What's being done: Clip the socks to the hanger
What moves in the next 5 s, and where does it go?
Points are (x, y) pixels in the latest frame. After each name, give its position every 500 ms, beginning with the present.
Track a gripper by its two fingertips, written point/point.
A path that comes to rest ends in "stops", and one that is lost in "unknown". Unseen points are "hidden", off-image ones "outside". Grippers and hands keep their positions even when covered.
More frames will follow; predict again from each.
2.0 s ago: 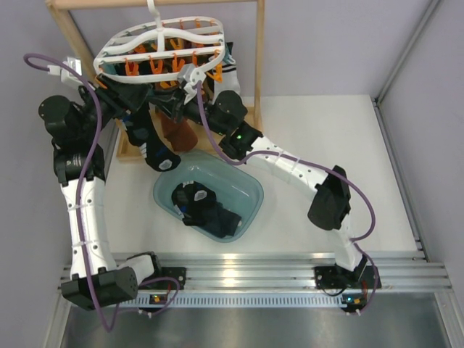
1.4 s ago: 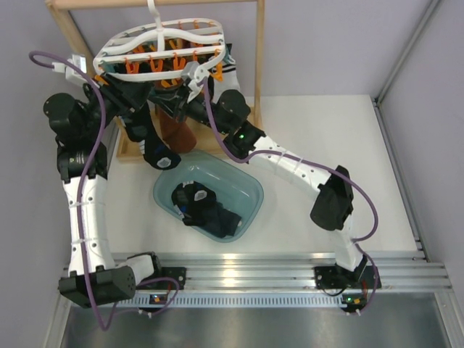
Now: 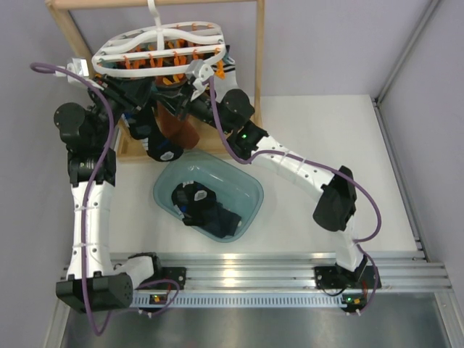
robot's left gripper: (146, 77)/(151, 76) (143, 71)/(144, 71) stops
robot's right gripper: (150, 93)/(151, 90) (151, 115)/(160, 100) (184, 181)/(187, 160) (211, 220)/(203, 207) (204, 221)/(195, 206) (206, 230)/(193, 214) (199, 226)/(191, 214) (192, 215)/(192, 214) (198, 189)/(198, 189) (195, 202)/(196, 196) (192, 219)/(190, 202)

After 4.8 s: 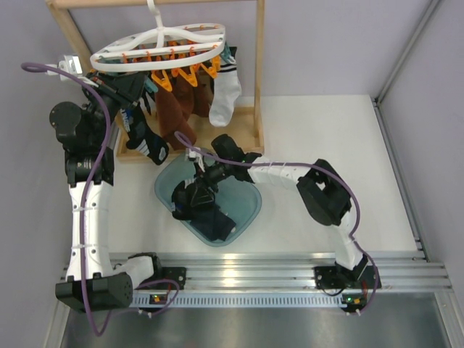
black patterned sock: (190, 200) (189, 204) (189, 204) (189, 204) (188, 199) (192, 181) (188, 159) (183, 145) (179, 145) (177, 144) (174, 146)
robot's left gripper: (142, 71)/(144, 70) (142, 71)/(144, 70) (142, 71)/(144, 70) (142, 71)/(144, 70) (142, 71)/(144, 71) (151, 77)/(153, 77) (157, 87)/(159, 87) stops
robot's right gripper: (191, 205)/(191, 195) (195, 228)/(190, 204) (190, 226)/(184, 203) (190, 230)/(185, 213) (188, 219)/(188, 219) (181, 159)/(181, 159) (179, 132)/(179, 131) (176, 120)/(176, 119) (173, 119)/(173, 118) (170, 113)/(170, 112) (167, 117)/(167, 116)

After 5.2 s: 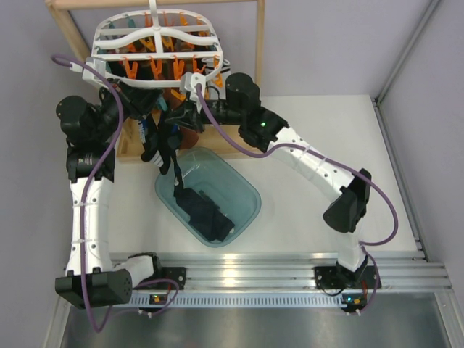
robot's left gripper: (160, 89)/(162, 89) (160, 89)/(162, 90) (159, 90)/(162, 91) (159, 91)/(161, 92) (156, 92)/(159, 92) (149, 91)/(162, 90) (140, 92)/(158, 90) (152, 99)/(163, 98) (157, 97)/(166, 98) stops
robot's right gripper: (164, 120)/(164, 119) (164, 120)/(164, 119) (164, 119)/(164, 118) (165, 117)/(165, 116) (165, 116)/(165, 115) (164, 112)/(164, 111) (172, 129)/(175, 113) (180, 120)/(185, 107) (184, 109)/(190, 99) (178, 104)/(186, 91) (169, 107)/(174, 91)

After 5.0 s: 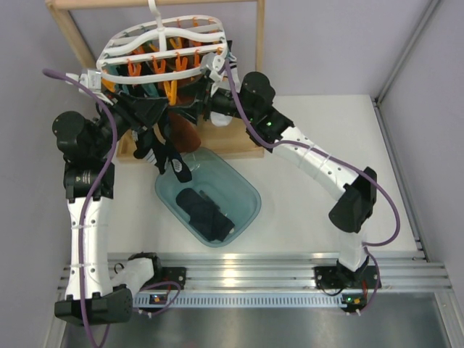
black patterned sock: (173, 146) (173, 148) (167, 147) (165, 147) (167, 146) (167, 146) (165, 145) (164, 146) (163, 149) stops
robot's left gripper: (157, 98)/(167, 98) (156, 97)/(166, 97) (157, 93)/(165, 92) (155, 91)/(167, 86) (155, 90)/(168, 84) (156, 89)/(170, 84) (159, 85)/(173, 82) (160, 85)/(171, 81) (166, 81)/(169, 81) (160, 76)/(163, 75) (160, 76)/(164, 76)
robot's right gripper: (169, 107)/(174, 91) (172, 98)/(173, 95) (170, 95)/(171, 93) (167, 97)/(168, 95) (166, 98)/(167, 96) (165, 99)/(167, 97) (164, 98)/(165, 96) (165, 99)/(167, 97) (166, 103)/(170, 97) (178, 140)/(184, 126) (207, 197)/(209, 188)

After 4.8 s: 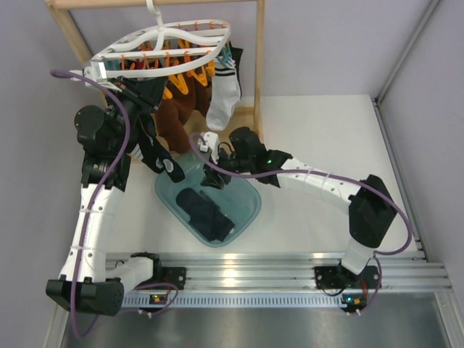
dark navy sock: (210, 220) (209, 220) (208, 219) (209, 212) (213, 197) (214, 200) (213, 201) (213, 196) (215, 197) (220, 199) (221, 209)
robot's right gripper: (201, 183)/(204, 172) (210, 211)/(213, 204) (210, 207)/(211, 206) (209, 192)/(209, 192) (225, 179)/(226, 178) (219, 185)/(220, 185) (221, 194)/(223, 184) (218, 183)/(233, 180) (213, 185)/(231, 186) (221, 185)/(221, 185) (227, 190)/(227, 189)

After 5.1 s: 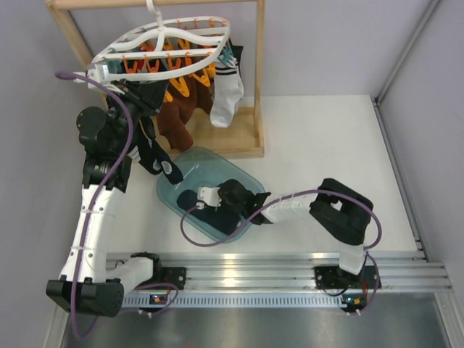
black patterned sock: (160, 152) (161, 149) (160, 152) (161, 150) (160, 153) (165, 155) (166, 156) stops
dark navy sock: (221, 210) (219, 207) (220, 203) (222, 195) (226, 165) (219, 139) (212, 127) (203, 134) (195, 135) (189, 138) (186, 136)
robot's left gripper: (161, 80)/(164, 79) (161, 80)/(164, 79) (161, 80)/(165, 79) (161, 80)/(165, 79) (164, 83)/(167, 82) (172, 92)/(175, 92) (173, 95)/(176, 94) (177, 94)/(180, 94) (182, 92)/(183, 92) stops
robot's right gripper: (228, 192)/(228, 190) (210, 195)/(213, 183) (210, 191)/(219, 185) (214, 188)/(214, 188) (219, 151)/(220, 150) (208, 124)/(208, 123) (206, 114)/(206, 113) (199, 126)/(199, 125) (188, 126)/(188, 125) (183, 131)/(183, 130) (181, 127)/(181, 126)

